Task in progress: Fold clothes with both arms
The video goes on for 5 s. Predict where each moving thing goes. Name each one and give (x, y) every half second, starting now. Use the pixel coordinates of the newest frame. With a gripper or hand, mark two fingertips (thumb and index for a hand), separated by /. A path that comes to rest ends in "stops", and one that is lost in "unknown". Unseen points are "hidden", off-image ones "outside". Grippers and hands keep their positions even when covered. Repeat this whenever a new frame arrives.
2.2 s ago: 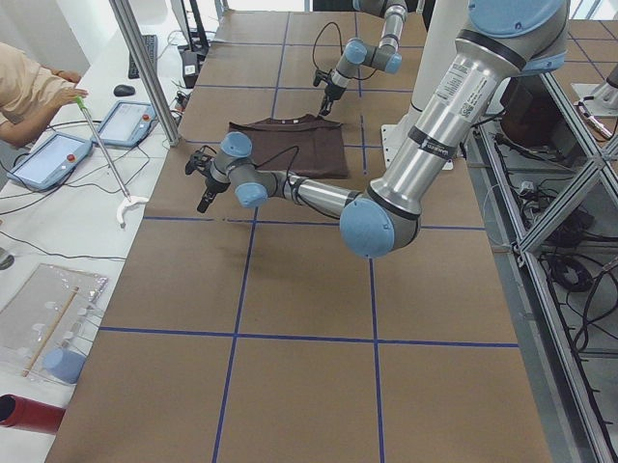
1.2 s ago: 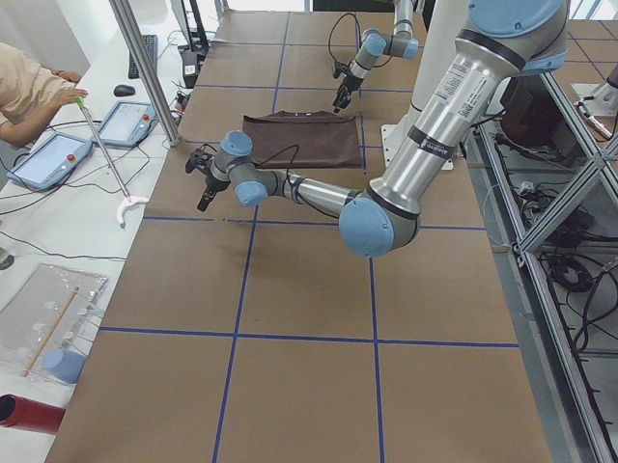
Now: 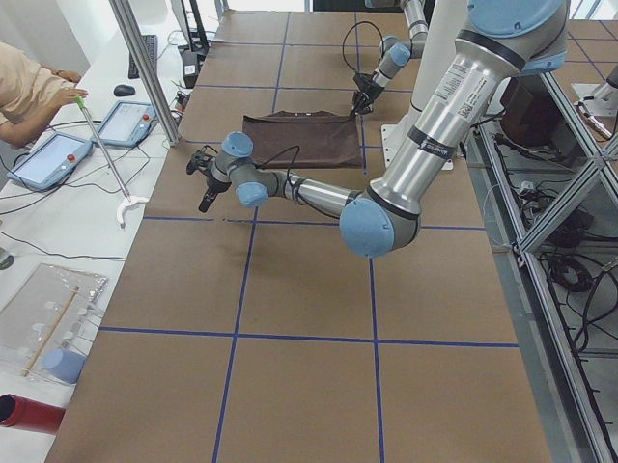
robot's left gripper: (202, 210)/(213, 193) (203, 211)/(214, 193) (203, 211)/(214, 193) (203, 211)/(214, 193) (203, 211)/(214, 193) (203, 211)/(214, 193) (204, 211)/(215, 193) (207, 210)/(217, 192) (208, 210)/(218, 191) (213, 198)/(223, 179) (273, 175)/(275, 153)
robot's right gripper: (351, 116)/(350, 114) (349, 114)/(349, 114) (350, 115)/(349, 114) (350, 115)/(350, 114) (351, 116)/(349, 113) (350, 114)/(350, 114) (349, 113)/(349, 113) (350, 110)/(350, 109) (357, 108)/(357, 107) (359, 104)/(358, 97) (348, 92)/(349, 91)

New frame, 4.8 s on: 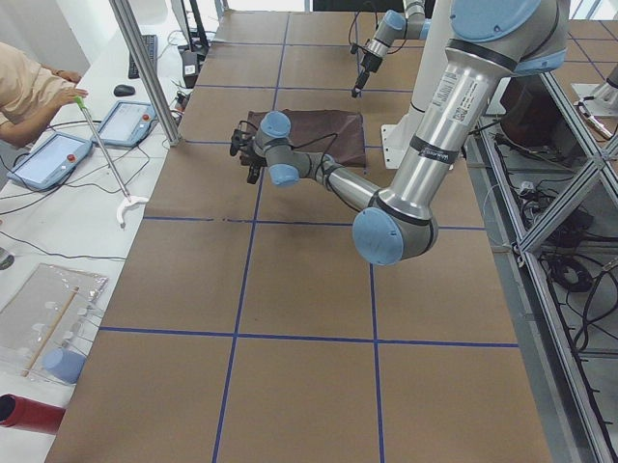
robot's left gripper: (249, 181)/(254, 159) (319, 166)/(315, 146) (344, 166)/(340, 152) (358, 168)/(354, 154) (360, 165)/(355, 151) (358, 163)/(355, 152) (356, 157)/(356, 156) stops
robot's right gripper: (353, 96)/(353, 92) (337, 88)/(341, 88) (332, 87)/(337, 87) (331, 87)/(337, 87) (331, 87)/(337, 87) (331, 87)/(337, 87) (330, 92)/(337, 91) (330, 105)/(340, 103) (337, 112)/(348, 110) (346, 117)/(357, 114) (347, 119)/(358, 116)

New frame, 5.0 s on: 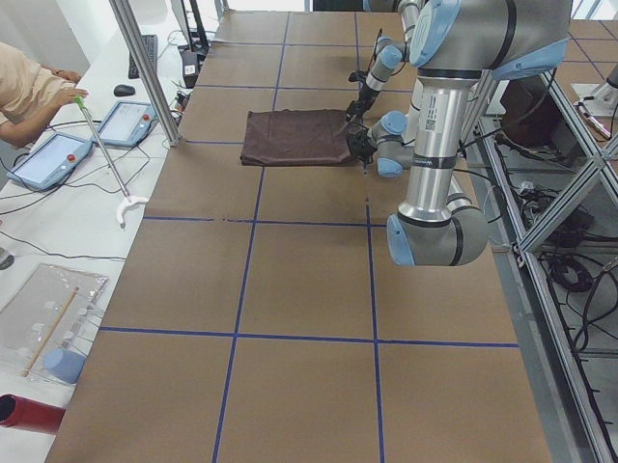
dark brown shirt: (304, 139) (304, 139) (304, 139) (307, 139) (314, 139) (320, 140) (319, 141) (315, 143) (312, 145) stops
human hand on the right: (82, 92)/(87, 95) (82, 92)/(87, 95) (82, 92)/(87, 95) (83, 84)/(88, 87) (86, 69)/(91, 74) (89, 54)/(93, 60) (88, 51)/(92, 57) (86, 52)/(89, 59) (85, 53)/(88, 60) (83, 54)/(85, 60) (66, 54)/(64, 58)
human hand on the left: (74, 77)/(80, 80) (74, 77)/(80, 80) (74, 77)/(80, 80) (61, 72)/(66, 75) (36, 61)/(37, 65) (11, 50)/(8, 55) (5, 43)/(1, 47) (7, 37)/(2, 41) (12, 34)/(14, 40) (17, 33)/(28, 42) (23, 43)/(26, 52)
robot's left gripper: (355, 155)/(355, 154) (355, 155)/(355, 154) (355, 155)/(355, 154) (356, 154)/(355, 153) (361, 135)/(361, 134) (374, 112)/(374, 111) (353, 118)/(353, 117) (322, 128)/(321, 127) (304, 145)/(304, 144) (296, 157)/(296, 156) (288, 161)/(288, 160)
robot's right gripper: (347, 119)/(358, 116) (346, 120)/(357, 117) (346, 120)/(352, 118) (346, 119)/(347, 119) (348, 110)/(349, 110) (365, 89)/(366, 89) (344, 98)/(345, 98) (315, 105)/(316, 105) (301, 120)/(301, 120) stops

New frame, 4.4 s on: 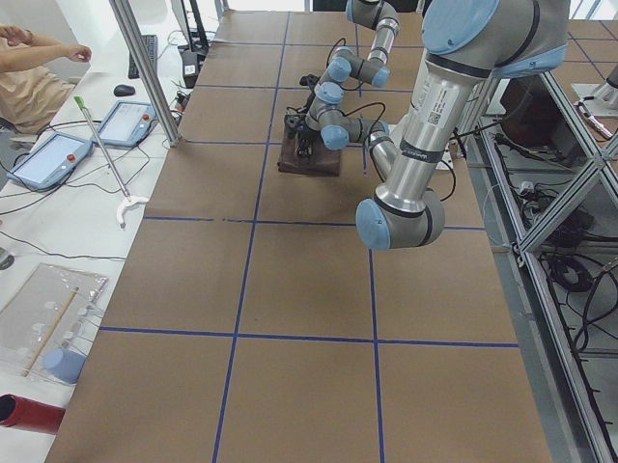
human hand on the right: (85, 54)/(88, 61) (68, 54)/(67, 58) (52, 55)/(45, 55) (47, 69)/(44, 71) (55, 84)/(58, 90) (62, 81)/(67, 87) (69, 78)/(75, 85) (66, 79)/(74, 85) (65, 78)/(73, 83) (68, 73)/(75, 80) (73, 71)/(80, 79)
human hand on the left: (16, 32)/(28, 41) (22, 42)/(26, 50) (27, 51)/(25, 60) (32, 55)/(25, 65) (37, 58)/(30, 69) (44, 65)/(39, 76) (51, 72)/(48, 83) (41, 80)/(39, 91) (40, 81)/(37, 92) (49, 82)/(44, 92) (58, 82)/(53, 91)
robot's left gripper: (298, 155)/(297, 154) (288, 161)/(288, 160) (285, 165)/(284, 152) (278, 166)/(279, 147) (277, 166)/(279, 147) (277, 167)/(279, 148) (277, 167)/(279, 148) (278, 167)/(279, 148) (286, 168)/(288, 150) (301, 173)/(304, 156) (301, 175)/(304, 159)
robot's right gripper: (299, 123)/(300, 123) (299, 123)/(300, 123) (297, 124)/(304, 120) (309, 128)/(316, 118) (318, 136)/(318, 122) (311, 135)/(310, 120) (297, 129)/(298, 113) (271, 122)/(274, 106) (258, 111)/(263, 96) stops

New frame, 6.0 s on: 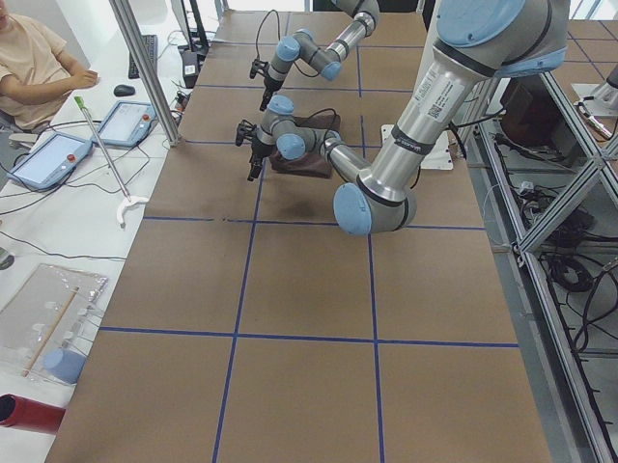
robot's left gripper: (250, 180)/(252, 164) (261, 169)/(265, 152) (280, 171)/(283, 154) (286, 172)/(289, 156) (289, 173)/(292, 157) (281, 176)/(284, 160) (258, 179)/(260, 163) (250, 171)/(253, 154) (263, 155)/(266, 138) (282, 158)/(288, 140) (276, 184)/(288, 166)
robot's right gripper: (261, 108)/(266, 94) (261, 108)/(266, 94) (262, 108)/(267, 94) (263, 108)/(268, 94) (264, 109)/(268, 95) (265, 110)/(269, 96) (265, 110)/(269, 96) (266, 109)/(270, 96) (274, 104)/(277, 91) (286, 73)/(286, 62) (297, 34)/(293, 23)

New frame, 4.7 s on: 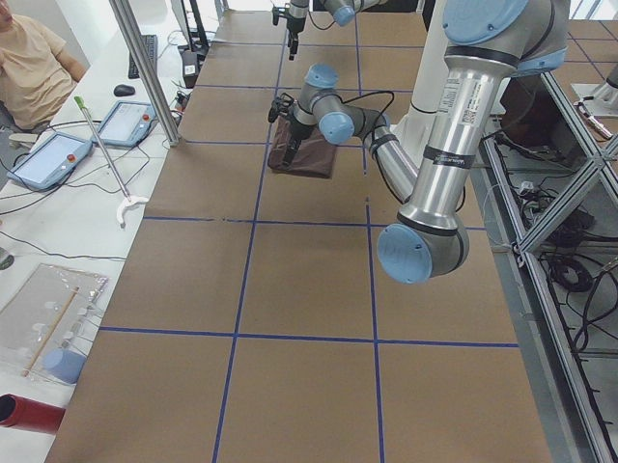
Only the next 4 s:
human hand on the right: outside outside outside outside (15, 28)/(14, 21) (59, 57)/(63, 58) (86, 76)/(94, 81) (71, 63)/(77, 65) (26, 25)/(29, 19)
robot's left gripper: (284, 166)/(292, 148) (267, 202)/(282, 184) (261, 258)/(272, 233) (269, 314)/(282, 284) (287, 329)/(299, 296) (296, 325)/(305, 291) (297, 326)/(305, 291) (296, 339)/(304, 305) (297, 341)/(304, 306)
robot's right gripper: (291, 57)/(290, 45) (303, 23)/(300, 12) (317, 14)/(316, 4) (328, 8)/outside (334, 4)/outside outside stops

